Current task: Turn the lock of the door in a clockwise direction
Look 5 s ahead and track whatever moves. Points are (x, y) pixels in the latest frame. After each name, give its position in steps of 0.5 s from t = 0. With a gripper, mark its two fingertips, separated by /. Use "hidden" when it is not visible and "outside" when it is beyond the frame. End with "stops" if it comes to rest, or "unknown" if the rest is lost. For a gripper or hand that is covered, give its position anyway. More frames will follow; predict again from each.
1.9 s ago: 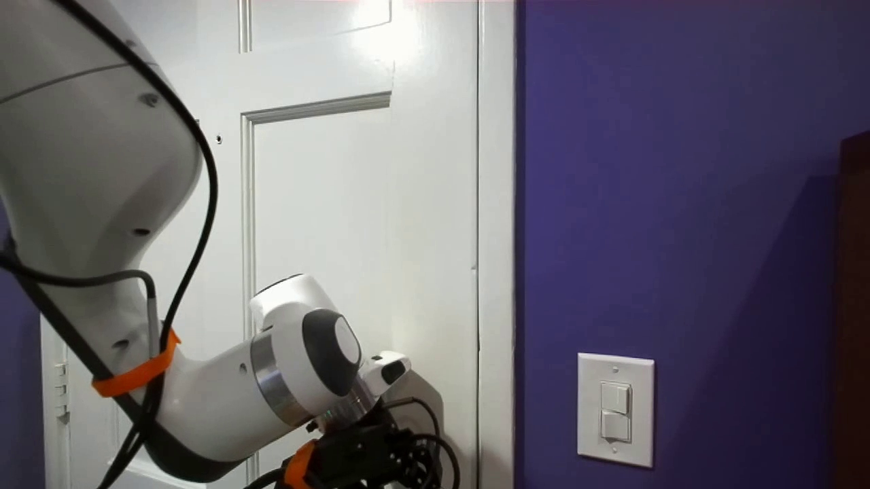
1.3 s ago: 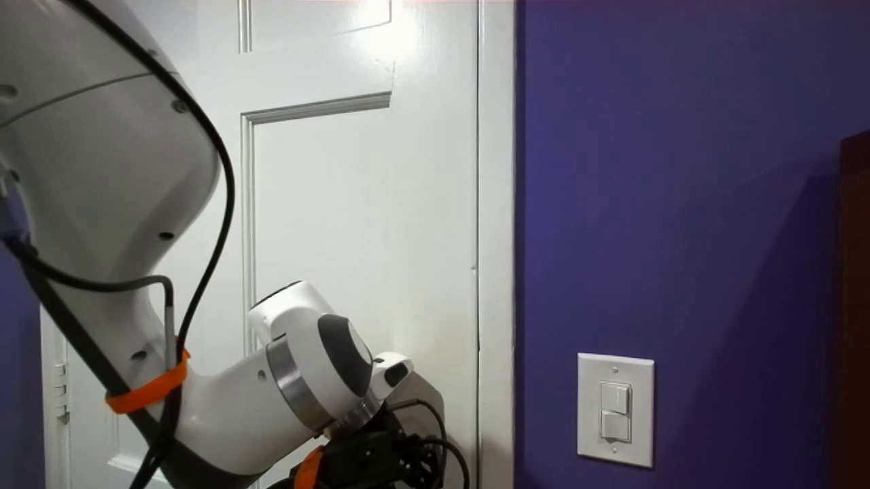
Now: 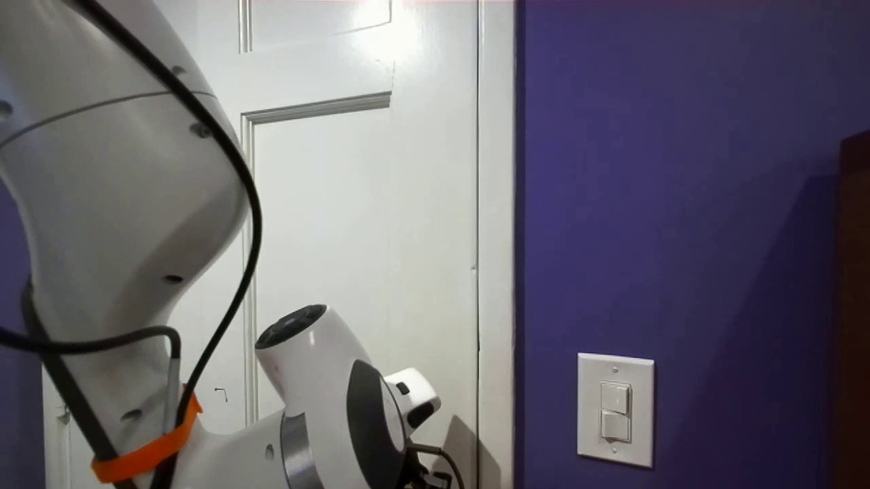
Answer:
gripper: outside outside outside outside outside outside outside outside outside outside/(422, 483) outside

